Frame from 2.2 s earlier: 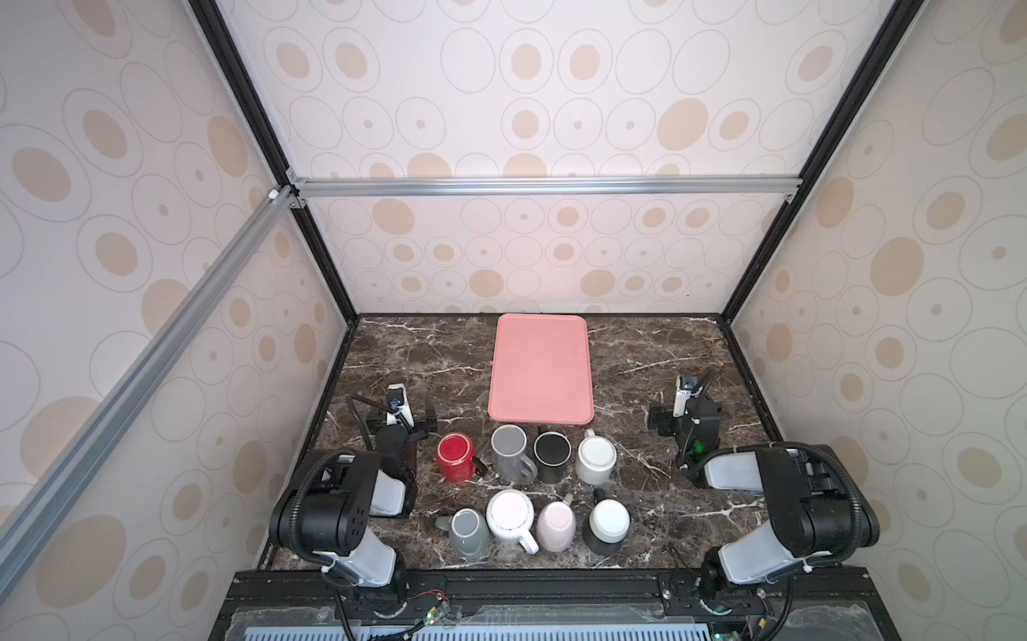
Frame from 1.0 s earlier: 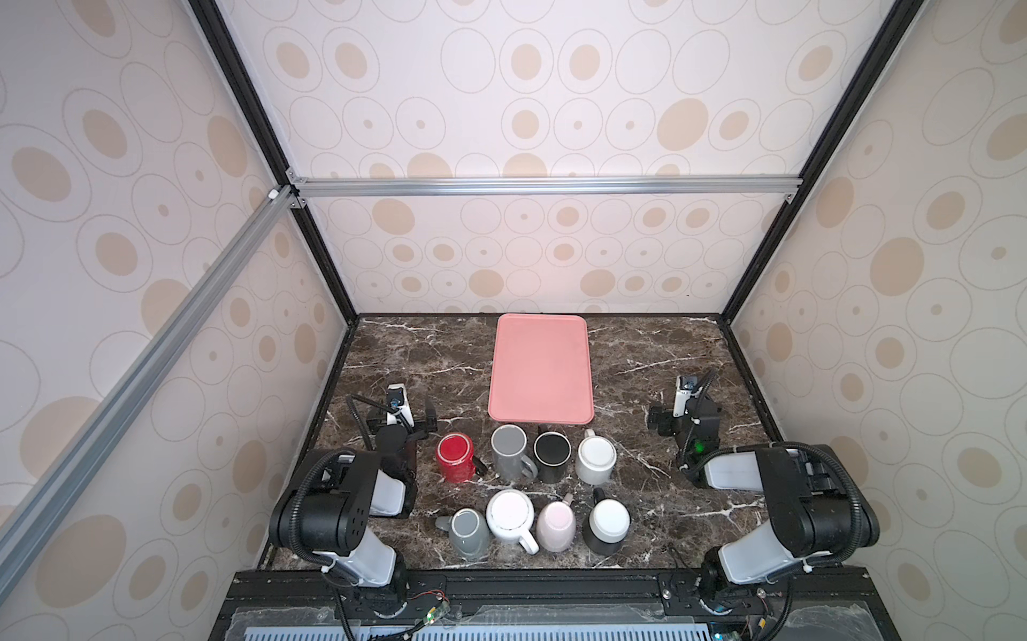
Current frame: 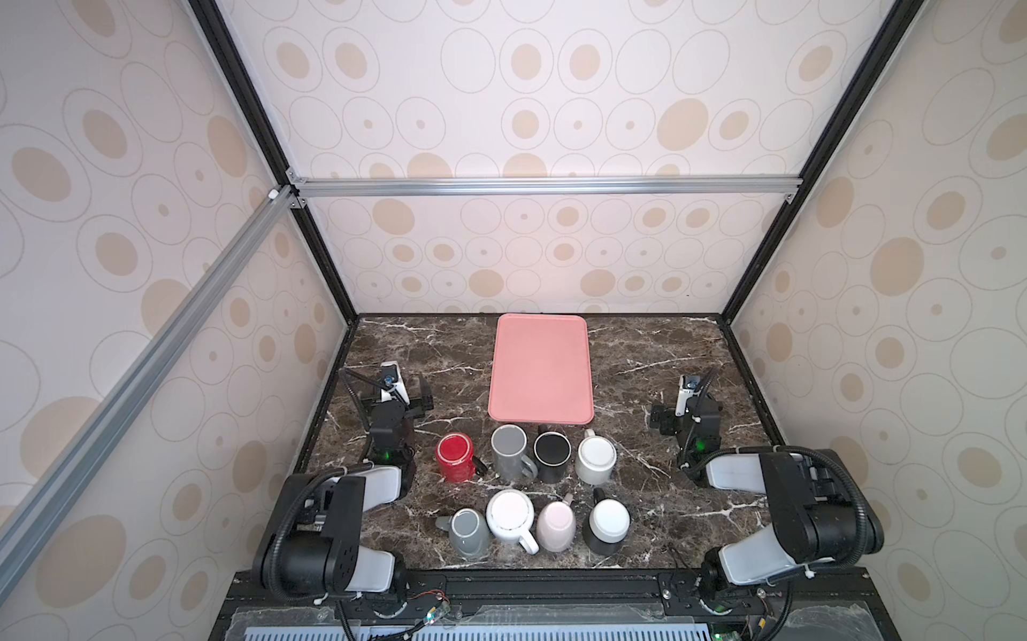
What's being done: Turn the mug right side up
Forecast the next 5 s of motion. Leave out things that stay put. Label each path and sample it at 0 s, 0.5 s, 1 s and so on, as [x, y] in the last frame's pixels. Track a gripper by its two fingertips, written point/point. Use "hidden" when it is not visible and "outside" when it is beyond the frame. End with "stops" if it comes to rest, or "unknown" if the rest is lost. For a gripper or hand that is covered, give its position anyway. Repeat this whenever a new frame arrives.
robot's left gripper: [378, 381]/[419, 374] [357, 392]/[380, 365] [388, 378]/[406, 360] [448, 381]/[473, 375] [463, 390]/[492, 386] stops
robot's right gripper: [655, 401]/[694, 403] [703, 377]/[738, 404] [661, 383]/[695, 403] [601, 411]/[636, 411] [582, 456]/[618, 440] [587, 459]/[622, 444] [595, 445]/[633, 437] [568, 464]/[604, 461] [575, 457]/[610, 440] [574, 461]/[605, 437] [574, 447]/[609, 434]

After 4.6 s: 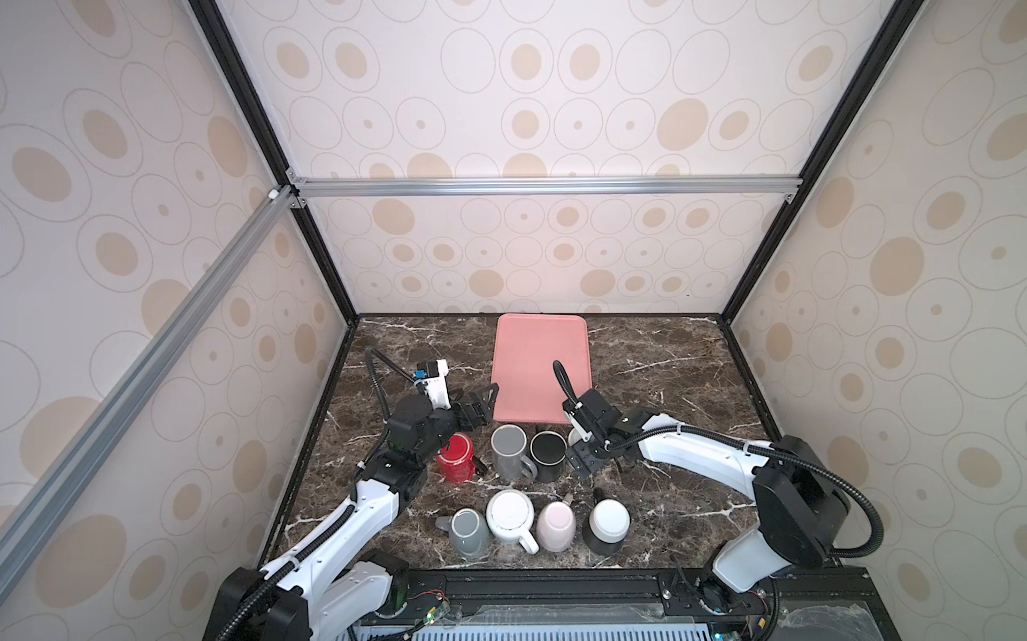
white mug with red interior: [587, 447] [591, 441] [584, 442] [580, 446] [581, 450] [580, 450] [581, 447] [576, 426] [554, 382] [531, 340] [525, 340]
robot's left gripper: [468, 391]/[497, 387] [469, 392]/[498, 387] [471, 392]/[499, 388] [471, 393]/[499, 389] [472, 393]/[500, 389] [472, 394]/[500, 389] [474, 393]/[501, 389] [476, 389]/[502, 385] [492, 383]/[512, 381] [514, 381]/[520, 386] [513, 376]/[516, 380]
robot's right gripper: [575, 461]/[604, 439] [574, 443]/[612, 431] [578, 421]/[604, 419] [577, 448]/[598, 448] [584, 461]/[602, 454] [590, 467]/[603, 461] [591, 464]/[598, 460] [601, 460]/[606, 458] [589, 414]/[594, 412] [537, 367]/[540, 366] [525, 367]/[526, 366]

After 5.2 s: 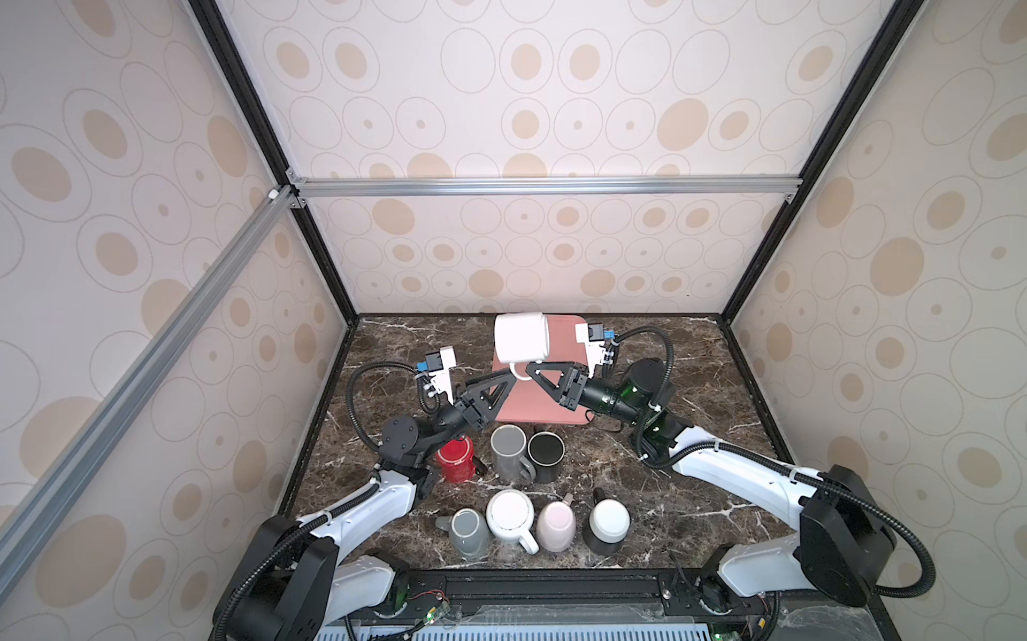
white mug with red interior: [522, 340] [513, 346] [520, 346] [518, 316] [515, 318] stops
robot's left gripper: [512, 374]/[514, 378] [515, 376]/[515, 377] [516, 372]/[518, 373] [517, 335]/[522, 334] [510, 335]/[514, 335] [505, 333]/[509, 333] [502, 331]/[517, 330] [490, 311]/[519, 306] [494, 362]/[525, 359] [487, 374]/[517, 372] [486, 376]/[517, 374]
robot's right gripper: [526, 370]/[527, 369] [517, 378]/[518, 377] [530, 383]/[535, 378] [567, 400]/[580, 395] [580, 416]/[594, 412] [585, 424]/[602, 420] [586, 427]/[604, 423] [585, 442]/[608, 437] [575, 471]/[603, 458] [594, 516]/[626, 494] [594, 529]/[629, 508]

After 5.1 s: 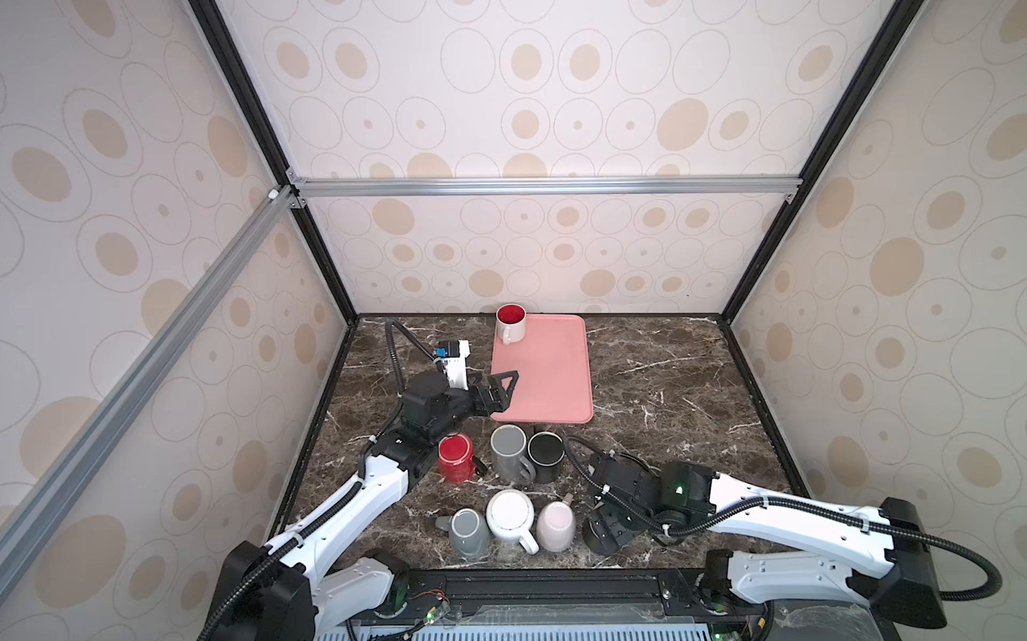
black mug with white base: [605, 526] [618, 518] [634, 511] [624, 500] [620, 491] [628, 485] [630, 484] [631, 484] [632, 484] stops
robot's left gripper: [486, 376]/[517, 374] [487, 376]/[517, 374] [488, 377]/[518, 375] [492, 378]/[521, 377] [516, 398]/[545, 405] [549, 426]/[579, 445] [591, 447]/[615, 466] [605, 453]/[627, 470] [618, 465]/[640, 485] [622, 473]/[640, 492] [613, 463]/[626, 493]
robot's right gripper: [596, 528]/[629, 508] [614, 521]/[652, 504] [619, 516]/[659, 513] [609, 498]/[639, 489] [604, 492]/[637, 475] [620, 479]/[658, 474] [632, 447]/[668, 450] [641, 438]/[676, 443] [649, 433]/[684, 440] stops

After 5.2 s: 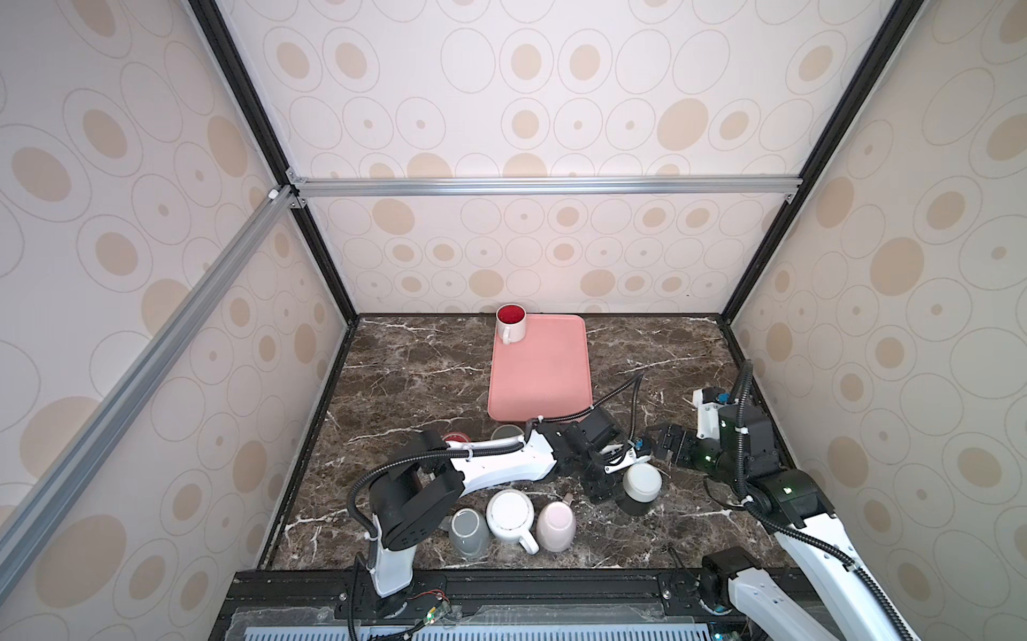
black mug with white base: [639, 489] [643, 492] [645, 494] [647, 492] [648, 489] [645, 471] [632, 431] [591, 388] [557, 354] stops
robot's left gripper: [614, 467]/[626, 498] [619, 483]/[625, 500] [620, 475]/[628, 496] [628, 484]/[632, 496] [633, 492]/[635, 496] [623, 485]/[625, 490] [614, 430]/[617, 435] [556, 388]/[559, 391] [545, 378]/[546, 381] stops
robot's right gripper: [647, 429]/[680, 438] [648, 431]/[682, 439] [650, 431]/[683, 439] [652, 433]/[686, 442] [651, 434]/[685, 443] [657, 421]/[689, 431] [664, 396]/[690, 402] [619, 392]/[627, 387] [565, 406]/[567, 396] [553, 395]/[552, 385] [546, 385]/[546, 384]

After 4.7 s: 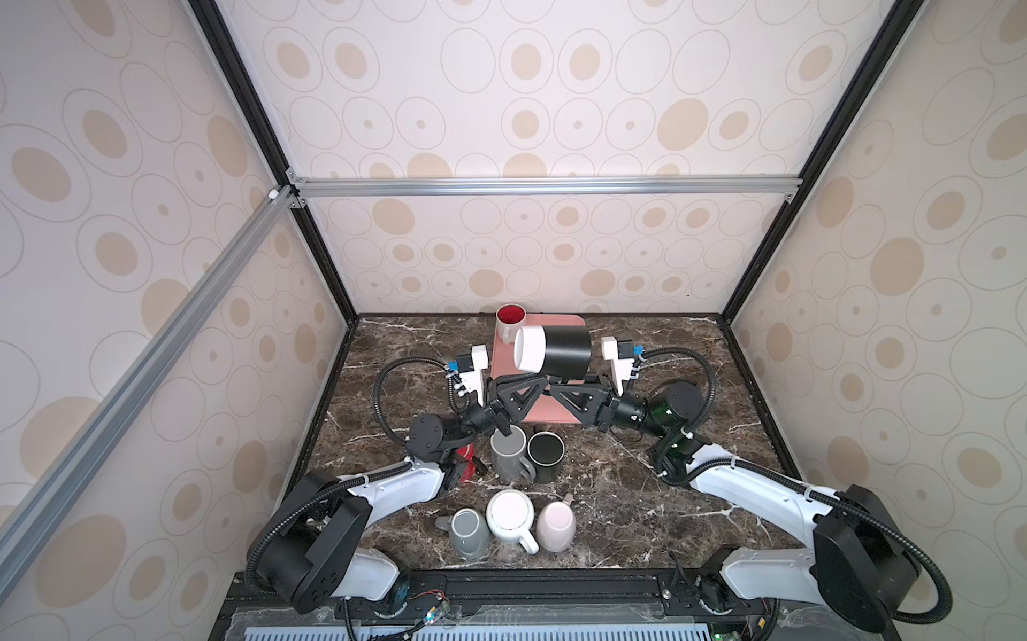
black mug with white base: [552, 353] [555, 353] [555, 348] [545, 361] [524, 352] [513, 349] stops
robot's left gripper: [544, 377]/[544, 380] [530, 369]/[533, 389] [490, 366]/[509, 385] [469, 375]/[495, 389] [465, 380]/[492, 392] [460, 382]/[488, 393] [462, 382]/[490, 393] [462, 382]/[490, 393] [465, 386]/[493, 395] [485, 390]/[514, 398] [484, 391]/[514, 398]
robot's right gripper: [550, 391]/[549, 383] [551, 386]/[552, 385] [564, 375]/[567, 374] [553, 385]/[556, 383] [529, 371]/[532, 370] [524, 371]/[527, 369] [515, 367]/[529, 361] [518, 373]/[537, 365] [536, 372]/[563, 364] [539, 440]/[570, 422] [527, 461]/[558, 437]

